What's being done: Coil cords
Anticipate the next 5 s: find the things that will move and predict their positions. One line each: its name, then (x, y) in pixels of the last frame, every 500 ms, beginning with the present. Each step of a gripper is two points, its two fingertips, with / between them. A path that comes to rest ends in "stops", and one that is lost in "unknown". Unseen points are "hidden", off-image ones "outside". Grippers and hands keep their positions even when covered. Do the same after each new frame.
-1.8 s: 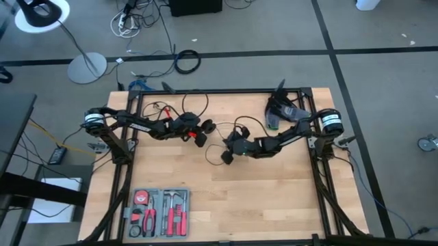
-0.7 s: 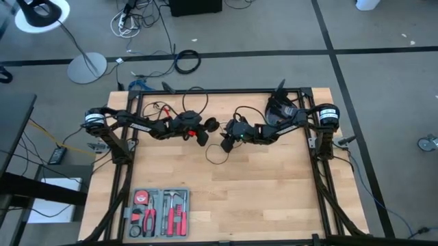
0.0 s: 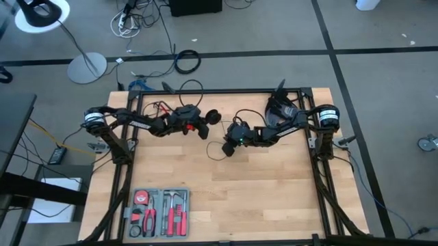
black round cord spool: (214, 117) (214, 113) (214, 115) (212, 120) (211, 125) (212, 126) (213, 128) (216, 131) (220, 125) (219, 118) (214, 120)
thin black cord: (222, 140) (222, 137) (219, 138) (215, 139) (212, 139) (211, 137) (213, 138) (221, 141) (224, 145) (220, 144) (220, 146)
robot's left gripper: (211, 120)/(211, 120) (212, 116)/(212, 116) (211, 118)/(211, 118) (209, 127)/(209, 127) (209, 129)/(209, 129) (210, 129)/(210, 129) (210, 130)/(210, 130) (212, 136)/(212, 136) (218, 129)/(218, 129) (216, 118)/(216, 118) (211, 120)/(211, 120)
robot's right gripper: (224, 137)/(225, 135) (227, 138)/(227, 138) (218, 145)/(218, 145) (207, 143)/(207, 143) (208, 143)/(208, 143) (205, 139)/(205, 139) (207, 140)/(207, 140) (226, 139)/(226, 139) (225, 145)/(225, 145) (217, 145)/(217, 145) (217, 150)/(217, 150)

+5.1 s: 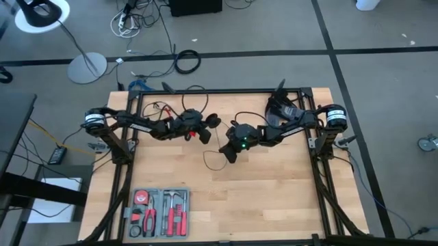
black round cord spool: (214, 121) (212, 133) (214, 134) (215, 134) (215, 134) (215, 134) (215, 134) (215, 133) (215, 131) stops
thin black cord: (220, 147) (225, 156) (227, 158) (231, 157) (233, 157) (233, 158) (234, 159) (258, 156) stops
robot's left gripper: (210, 122)/(210, 122) (208, 134)/(208, 134) (212, 136)/(212, 136) (212, 136)/(212, 136) (212, 136)/(212, 136) (212, 136)/(212, 136) (212, 136)/(212, 136) (212, 135)/(212, 135) (213, 133)/(213, 133) stops
robot's right gripper: (219, 152)/(219, 152) (226, 163)/(226, 163) (231, 163)/(232, 162) (237, 164)/(240, 161) (250, 154)/(253, 150) (235, 145)/(235, 145) (247, 160)/(247, 160) (287, 170)/(287, 170) (261, 135)/(261, 135) (229, 131)/(229, 131) (232, 128)/(233, 127)

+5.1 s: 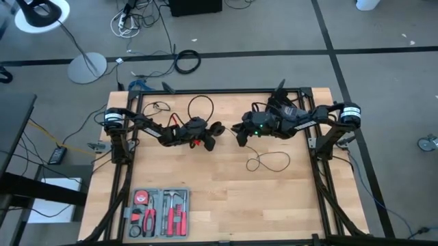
black round cord spool: (218, 128) (218, 127) (219, 127) (219, 128) (219, 133) (219, 137) (218, 139) stops
thin black cord: (261, 155) (261, 155) (260, 155) (256, 154) (250, 154) (249, 153) (249, 152) (249, 153) stops
robot's left gripper: (215, 131)/(215, 131) (217, 130)/(217, 130) (217, 130)/(217, 130) (220, 130)/(220, 130) (216, 136)/(216, 136) (216, 142)/(216, 142) (216, 144)/(216, 144) stops
robot's right gripper: (231, 129)/(233, 127) (232, 136)/(236, 131) (237, 138)/(238, 137) (228, 143)/(228, 142) (212, 141)/(212, 141) (219, 132)/(219, 132) (218, 137)/(218, 136) (223, 133)/(223, 132) (235, 138)/(235, 138) (241, 144)/(241, 144) (237, 143)/(237, 142)

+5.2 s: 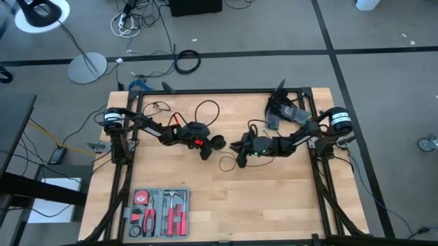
robot's left gripper: (216, 146)/(216, 146) (216, 146)/(216, 146) (216, 146)/(216, 146) (216, 146)/(216, 146) (216, 146)/(216, 146) (216, 146)/(216, 146) (219, 144)/(219, 144) (219, 143)/(219, 144) (219, 142)/(220, 144) (221, 145)/(222, 148) (222, 139)/(222, 143)
robot's right gripper: (230, 147)/(231, 144) (229, 155)/(230, 150) (229, 153)/(229, 153) (226, 143)/(227, 143) (227, 142)/(227, 140) (226, 143)/(227, 139) (226, 143)/(227, 140) (227, 143)/(227, 143) (227, 144)/(227, 144) stops

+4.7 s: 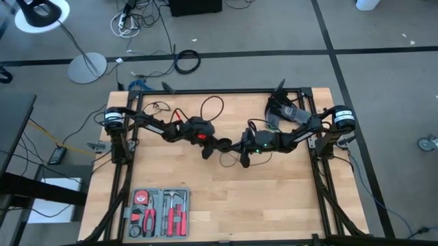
robot's left gripper: (222, 144)/(223, 148) (222, 138)/(222, 142) (222, 140)/(222, 144) (222, 142)/(222, 145) (222, 142)/(222, 142) (218, 141)/(218, 141) stops
robot's right gripper: (229, 147)/(229, 147) (231, 146)/(231, 146) (230, 147)/(230, 147) (229, 148)/(229, 148) (229, 147)/(229, 147) (230, 143)/(230, 141) (230, 146)/(231, 142) (233, 151)/(234, 148) (232, 153)/(233, 150) (226, 142)/(226, 142) (236, 134)/(236, 134)

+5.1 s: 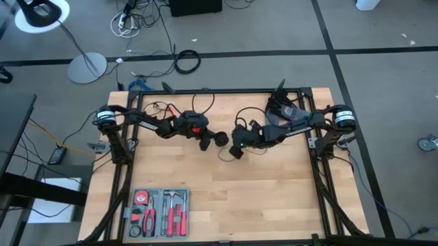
black round cord spool: (221, 139) (223, 134) (223, 131) stops
thin black cord: (240, 148) (234, 151) stops
robot's left gripper: (218, 136)/(218, 136) (222, 129)/(222, 129) (218, 127)/(218, 127) stops
robot's right gripper: (237, 137)/(237, 137) (227, 145)/(227, 145) (218, 146)/(218, 145) (223, 146)/(225, 142) (227, 137)/(230, 133) (219, 133)/(222, 129) (218, 131)/(220, 128) (218, 131)/(220, 128) (218, 131)/(220, 128) (232, 137)/(235, 134) (246, 157)/(246, 157)

